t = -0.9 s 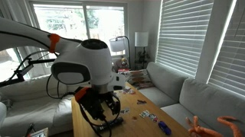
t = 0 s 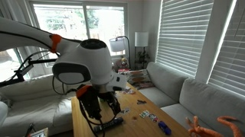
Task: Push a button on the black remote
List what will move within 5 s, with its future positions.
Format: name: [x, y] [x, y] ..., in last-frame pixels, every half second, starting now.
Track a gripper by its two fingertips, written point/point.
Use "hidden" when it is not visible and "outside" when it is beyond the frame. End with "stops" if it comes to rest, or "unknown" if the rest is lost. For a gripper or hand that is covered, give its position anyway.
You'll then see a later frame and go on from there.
gripper: [116, 114]/[106, 102] [114, 115]/[111, 101] [116, 119]/[119, 104] [116, 121]/[120, 106] [110, 126]/[116, 111] [109, 127]/[115, 118] [113, 124]/[114, 123] [115, 125]/[115, 124] stops

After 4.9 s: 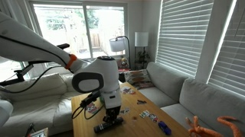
gripper: [115, 125]/[115, 125] [115, 125]/[115, 125] [115, 125]/[115, 125] [115, 125]/[115, 125] [115, 125]/[115, 125] [115, 125]/[115, 125] [115, 125]/[115, 125] [115, 124]/[115, 124] [115, 123]/[117, 122] [115, 122]/[119, 112] [111, 115]/[112, 102]

